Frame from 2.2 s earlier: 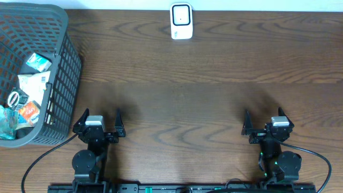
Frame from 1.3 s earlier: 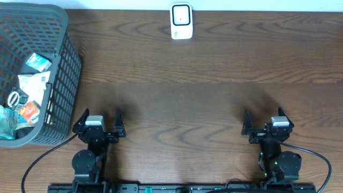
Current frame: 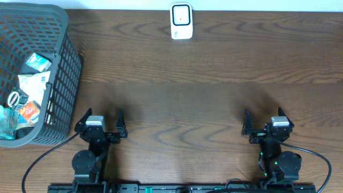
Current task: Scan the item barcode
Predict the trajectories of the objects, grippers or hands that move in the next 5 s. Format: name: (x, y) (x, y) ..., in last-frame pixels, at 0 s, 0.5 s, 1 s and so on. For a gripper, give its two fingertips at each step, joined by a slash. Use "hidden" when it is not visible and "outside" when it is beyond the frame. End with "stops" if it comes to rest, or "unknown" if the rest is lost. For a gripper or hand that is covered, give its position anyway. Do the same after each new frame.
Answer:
orange tissue pack: (29, 112) (29, 112) (29, 112) (29, 112) (29, 112) (29, 112) (29, 112) (25, 107) (20, 102) (17, 98) (118, 32)
left gripper: (90, 108)/(121, 109) (83, 103)/(121, 118) (11, 61)/(50, 64) (2, 16)/(23, 24) (4, 60)/(16, 72) (23, 87)/(33, 97) (24, 101)/(36, 110) (19, 96)/(30, 105) (14, 92)/(24, 101) (10, 88)/(19, 97) (109, 24)/(115, 39)

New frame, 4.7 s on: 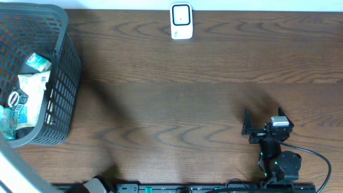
orange tissue pack: hidden (118, 32) (189, 75) (191, 80) stops
white snack bag: (31, 100) hidden (31, 100) (31, 100) (31, 100) (31, 100) (31, 100) (31, 100) (31, 99) (32, 97) (36, 90)
dark box with round white label: (17, 99) (17, 99) (17, 99) (17, 99) (17, 99) (17, 99) hidden hidden hidden hidden (27, 101)
left gripper: outside (109, 24)/(115, 39) (187, 63)/(188, 73) (145, 30)/(150, 47) (55, 36)/(66, 51) (16, 57)/(29, 69) (30, 68)/(39, 81) (35, 73)/(44, 84) (36, 77)/(43, 83) (36, 78)/(42, 84) (28, 62)/(35, 68)

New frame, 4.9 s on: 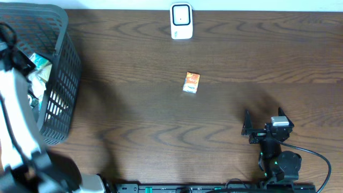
white snack bag: (36, 90) (36, 90) (36, 90) (36, 90) (28, 75) (34, 51) (108, 46) (155, 66) (169, 76) stops
left gripper: (28, 64)/(33, 69) (30, 53)/(40, 64) (36, 48)/(48, 64) (36, 68)/(45, 76) (28, 59)/(34, 65) (30, 46)/(35, 52) (106, 41)/(109, 47) (154, 49)/(157, 61) (108, 44)/(117, 61) (17, 43)/(32, 60) (12, 87)/(25, 98)

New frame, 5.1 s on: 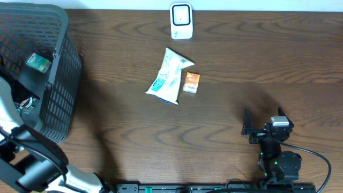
teal plastic pouch: (8, 123) (8, 123) (8, 123) (8, 123) (16, 122) (16, 122) hidden hidden hidden hidden (23, 27)
left gripper: (13, 95)/(26, 106) (8, 111)/(21, 118) (9, 112)/(19, 118) (10, 113)/(18, 118) (1, 107)/(10, 115) (8, 90)/(23, 102) (12, 102)/(26, 111) (14, 111)/(27, 118) (14, 113)/(21, 118) (5, 94)/(12, 99) (16, 29)/(23, 33)

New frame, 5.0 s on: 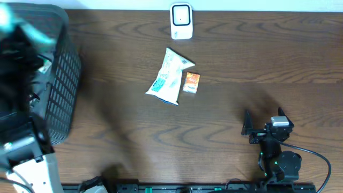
teal plastic pouch: (23, 27) (138, 39) (139, 68) (144, 68) stops
left gripper: (16, 29)/(23, 33) (138, 38)/(139, 44) (144, 58)/(143, 73) (153, 55)/(152, 72) (13, 20)/(48, 19) (25, 24)/(43, 44) (11, 28)/(24, 42) (22, 42)/(33, 54) (34, 47)/(43, 59) (34, 50)/(41, 63) (32, 46)/(41, 59)

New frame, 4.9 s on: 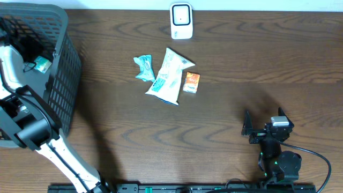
teal tissue pack: (39, 63) (39, 63) hidden hidden (91, 21) hidden (155, 73) (156, 72) stops
left gripper: (31, 45)/(41, 57) (38, 53)/(40, 67) (33, 50)/(37, 63) (19, 41)/(26, 52) (72, 19)/(79, 33) (137, 34)/(138, 48) (155, 43)/(155, 60) (108, 27)/(116, 49) (32, 39)/(45, 57) (8, 62)/(22, 74) (19, 73)/(30, 84)

